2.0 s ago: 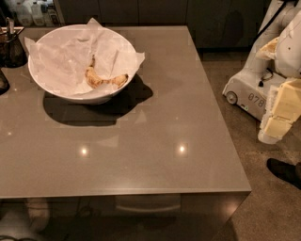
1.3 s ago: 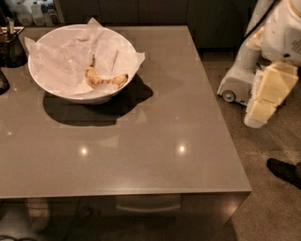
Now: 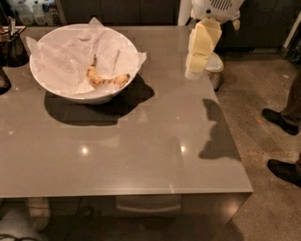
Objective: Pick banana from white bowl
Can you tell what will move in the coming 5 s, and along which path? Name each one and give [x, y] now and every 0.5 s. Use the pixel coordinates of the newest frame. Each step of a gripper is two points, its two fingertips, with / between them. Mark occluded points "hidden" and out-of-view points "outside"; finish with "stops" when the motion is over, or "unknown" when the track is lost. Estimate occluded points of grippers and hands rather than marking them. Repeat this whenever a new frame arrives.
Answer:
robot gripper with yellow fingers: [192, 77]/[198, 21] [185, 73]/[193, 20] [166, 66]/[180, 21] [143, 59]/[155, 20] [131, 59]/[142, 22] [107, 65]/[120, 28] [87, 67]/[101, 32] [84, 70]/[100, 37] [85, 74]/[103, 44] [88, 79]/[104, 52] [92, 83]/[106, 59]

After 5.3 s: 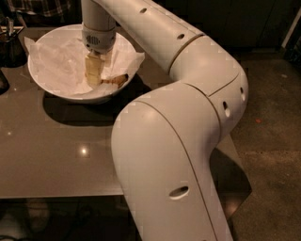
spotted ripe banana: [103, 79] [103, 79] [103, 79] [103, 79] [102, 79] [103, 78] [102, 77] [105, 73] [107, 70] [102, 68] [98, 66]
robot gripper with yellow fingers: [94, 87]/[107, 64] [98, 88]/[107, 71] [99, 88]/[108, 74] [97, 88]/[107, 76] [95, 89]/[105, 77] [97, 88]/[105, 78] [99, 87]/[103, 78] [103, 84]/[106, 74] [106, 83]/[110, 73] [102, 82]/[105, 71] [98, 80]/[101, 69]

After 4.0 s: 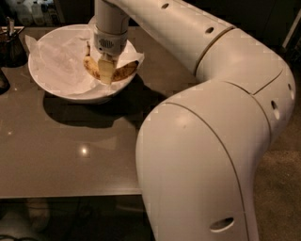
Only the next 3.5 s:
spotted ripe banana: [107, 70] [102, 68] [98, 66] [95, 66] [95, 70] [95, 74] [97, 86] [99, 103]
robot gripper with yellow fingers: [106, 83]/[110, 73] [102, 82]/[105, 71] [98, 80]/[101, 69] [95, 81]/[98, 69] [95, 85]/[98, 73] [95, 90]/[98, 77] [95, 104]/[99, 90] [96, 122]/[101, 107]

